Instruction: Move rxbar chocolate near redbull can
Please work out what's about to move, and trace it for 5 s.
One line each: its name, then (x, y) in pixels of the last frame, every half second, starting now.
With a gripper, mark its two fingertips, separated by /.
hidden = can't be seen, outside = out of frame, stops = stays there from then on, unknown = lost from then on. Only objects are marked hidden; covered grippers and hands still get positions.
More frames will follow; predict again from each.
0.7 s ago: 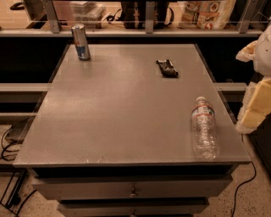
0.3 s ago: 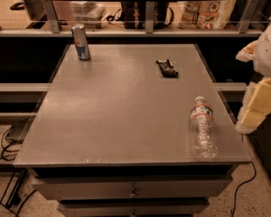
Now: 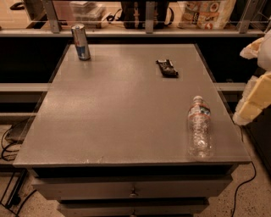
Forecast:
black rxbar chocolate bar: (168, 69) (168, 69) (168, 69) (168, 69) (168, 69) (168, 69) (168, 69) (168, 69) (168, 69) (166, 69) (162, 70)
robot gripper: (238, 121)/(242, 54) (224, 102)/(238, 41) (202, 89)/(219, 33) (197, 89)/(216, 36) (185, 86)/(205, 40) (170, 83)/(191, 46) (161, 81)/(181, 50) (157, 81)/(177, 55) (159, 81)/(176, 59) (160, 78)/(174, 62) (161, 77)/(170, 65)

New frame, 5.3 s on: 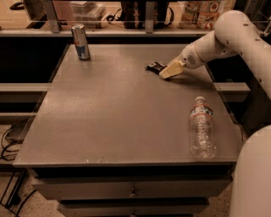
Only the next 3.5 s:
black rxbar chocolate bar: (159, 70) (152, 63) (142, 50) (129, 51) (116, 52) (106, 54) (96, 56) (90, 57)
robot gripper: (162, 75)/(167, 67) (156, 68)/(161, 59) (147, 57)/(151, 47) (134, 58)/(138, 48) (122, 58)/(125, 48) (111, 60)/(115, 50) (101, 61)/(105, 52) (94, 62)/(98, 53)

